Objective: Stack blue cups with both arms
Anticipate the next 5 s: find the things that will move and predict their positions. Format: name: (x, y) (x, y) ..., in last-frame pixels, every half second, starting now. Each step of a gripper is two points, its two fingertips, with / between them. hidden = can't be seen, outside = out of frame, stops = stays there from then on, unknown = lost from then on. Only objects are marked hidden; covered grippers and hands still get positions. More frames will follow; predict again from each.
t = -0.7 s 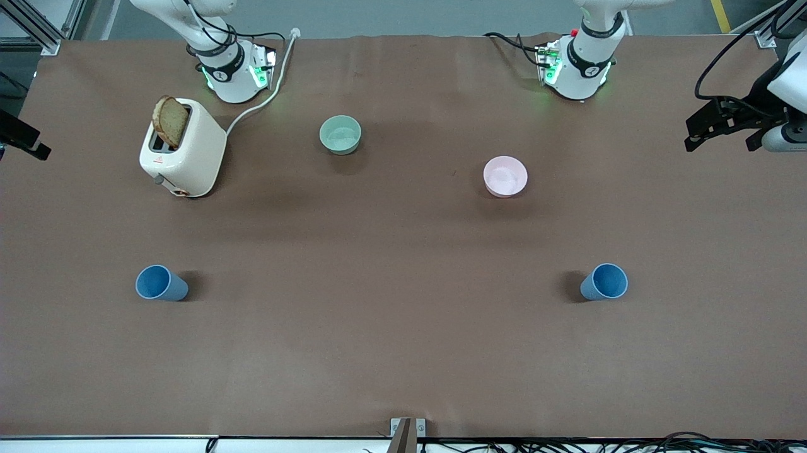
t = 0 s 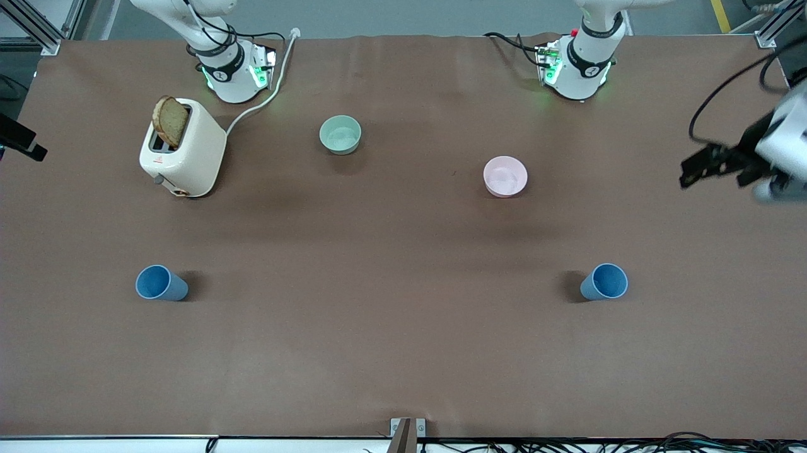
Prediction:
blue plastic cup: (161, 283) (161, 283) (161, 283) (161, 283) (161, 283) (183, 274) (221, 257) (280, 231) (387, 193) (407, 219) (415, 220)
blue plastic cup: (604, 282) (604, 282) (604, 282) (562, 276) (509, 268) (469, 258) (440, 246) (417, 237) stops
robot's left gripper: (684, 185)/(736, 183) (640, 278)/(680, 275) (616, 281)/(640, 279) (616, 281)/(618, 281) (551, 278)/(552, 278) (449, 237)/(451, 237) (426, 232)/(432, 230) (484, 258)/(519, 244) (639, 219)/(689, 202) (702, 170)/(760, 162) (705, 158)/(763, 154)
robot's right gripper: outside/(44, 156) (37, 211)/(84, 217) (94, 273)/(133, 274) (121, 283)/(154, 284) (146, 283)/(154, 284) (137, 282)/(138, 282) (163, 282)/(165, 282) (267, 231)/(269, 231) (379, 189)/(380, 190) (390, 221)/(391, 221) (397, 223)/(399, 223)

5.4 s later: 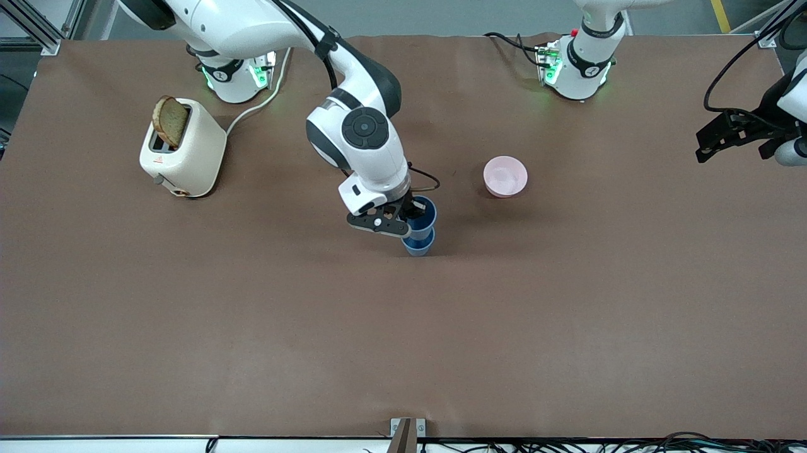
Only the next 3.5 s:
blue plastic cup: (420, 216) (419, 220) (418, 225) (418, 232) stops
robot's right gripper: (402, 219)/(404, 219) (400, 221)/(402, 221) (398, 223)/(401, 224) (389, 222)/(417, 227) (262, 233)/(301, 253) (55, 196)/(107, 209) (22, 180)/(73, 188) (14, 171)/(67, 177)

